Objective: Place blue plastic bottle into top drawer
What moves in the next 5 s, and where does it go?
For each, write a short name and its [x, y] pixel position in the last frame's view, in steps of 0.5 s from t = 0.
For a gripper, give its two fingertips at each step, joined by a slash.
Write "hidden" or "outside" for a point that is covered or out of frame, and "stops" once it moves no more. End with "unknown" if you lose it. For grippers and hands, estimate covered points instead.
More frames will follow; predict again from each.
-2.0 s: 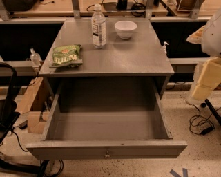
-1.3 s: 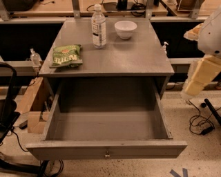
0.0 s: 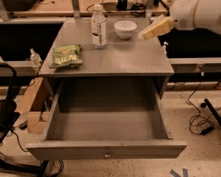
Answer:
robot gripper: [139, 37]/[151, 19] [137, 33]/[151, 18] [125, 37]/[146, 15] [112, 41]/[138, 13] [105, 41]/[129, 18] [99, 39]/[122, 20] [95, 35]/[117, 19] [94, 32]/[112, 19] [94, 27]/[101, 20] [93, 27]/[101, 20] [93, 25]/[101, 18]

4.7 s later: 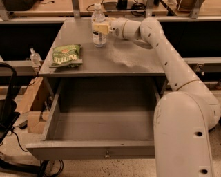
clear plastic water bottle: [99, 27] [99, 23] [100, 20] [101, 23] [104, 39] [107, 55] [108, 65] [107, 72] [100, 79] [93, 87] [89, 94]
robot gripper: [93, 27]/[100, 20] [93, 24]/[101, 16] [93, 21]/[101, 13] [94, 25]/[103, 15] [97, 41]/[106, 30] [99, 56]/[109, 45] [101, 67]/[110, 55] [100, 74]/[109, 62] [94, 81]/[102, 69] [88, 90]/[94, 77] [84, 97]/[89, 84]

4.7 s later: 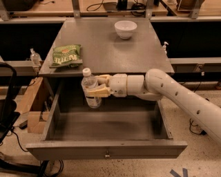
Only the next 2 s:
clear plastic water bottle: [91, 90] [88, 96] [85, 102] [83, 106] [83, 106]
robot gripper: [86, 93]/[91, 79] [83, 99]/[88, 86] [80, 106]/[86, 93] [78, 110]/[84, 97] [78, 110]/[83, 97]

